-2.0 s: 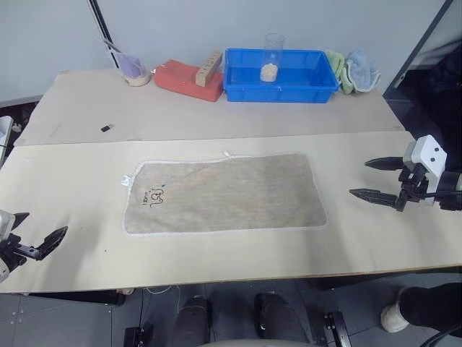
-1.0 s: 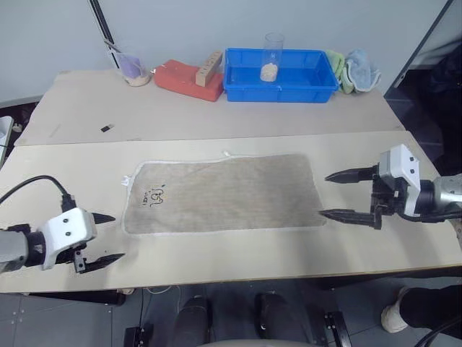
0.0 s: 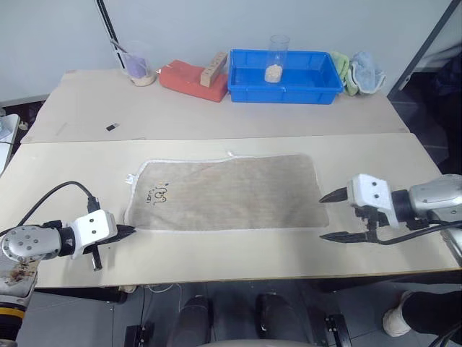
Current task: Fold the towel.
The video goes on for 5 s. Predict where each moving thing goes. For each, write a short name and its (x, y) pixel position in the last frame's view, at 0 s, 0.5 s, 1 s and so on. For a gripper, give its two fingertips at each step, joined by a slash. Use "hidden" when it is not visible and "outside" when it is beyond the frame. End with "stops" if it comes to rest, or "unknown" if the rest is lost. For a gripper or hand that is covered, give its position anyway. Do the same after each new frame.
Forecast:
beige towel: (227, 194) (227, 194) (227, 193) (221, 135) (221, 169) (222, 193) (220, 193) (223, 188) stops
left gripper: (135, 228)/(136, 231) (135, 224)/(136, 227) (135, 219)/(136, 222) (114, 105)/(115, 109) (117, 185)/(119, 188) (124, 214)/(125, 217) (130, 190)/(131, 193) (131, 172)/(139, 179) (138, 163)/(157, 183) (199, 173)/(205, 210) (203, 179)/(206, 218)
right gripper: (318, 202)/(319, 236) (319, 209)/(319, 229) (322, 216)/(320, 220) (332, 87)/(328, 92) (328, 162)/(325, 166) (322, 193)/(319, 196) (315, 177)/(313, 180) (323, 157)/(314, 163) (337, 144)/(314, 157) (336, 174)/(312, 182) (323, 177)/(306, 185)

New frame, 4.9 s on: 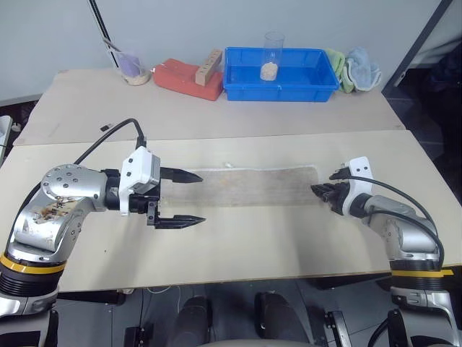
beige towel: (223, 188) (227, 187) (229, 187) (228, 187) (228, 187) (228, 187) (228, 187) (247, 183) (258, 182) stops
left gripper: (204, 180)/(206, 219) (202, 174)/(206, 214) (199, 173)/(206, 212) (190, 170)/(206, 204) (151, 193)/(179, 190) (156, 205)/(180, 192) (162, 197)/(166, 196) (218, 171)/(220, 173) (280, 181)/(283, 185) (278, 168)/(295, 199) (217, 177)/(224, 217)
right gripper: (329, 178)/(310, 187) (298, 175)/(290, 179) (268, 177)/(265, 178) (259, 175)/(237, 184) (264, 160)/(251, 189) (266, 166)/(265, 201) (269, 158)/(267, 193) (306, 173)/(302, 207) (325, 179)/(315, 213) (323, 159)/(305, 189) (297, 164)/(278, 180)

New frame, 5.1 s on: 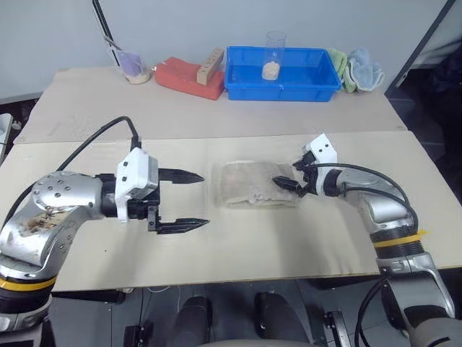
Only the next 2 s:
beige towel: (258, 184) (254, 184) (280, 159) stops
left gripper: (205, 179)/(210, 220) (197, 164)/(206, 208) (184, 152)/(196, 196) (132, 155)/(155, 187) (104, 176)/(129, 205)
right gripper: (292, 165)/(272, 179) (273, 172)/(269, 173) (301, 144)/(295, 149) (324, 119)/(306, 140) (328, 162)/(318, 187)

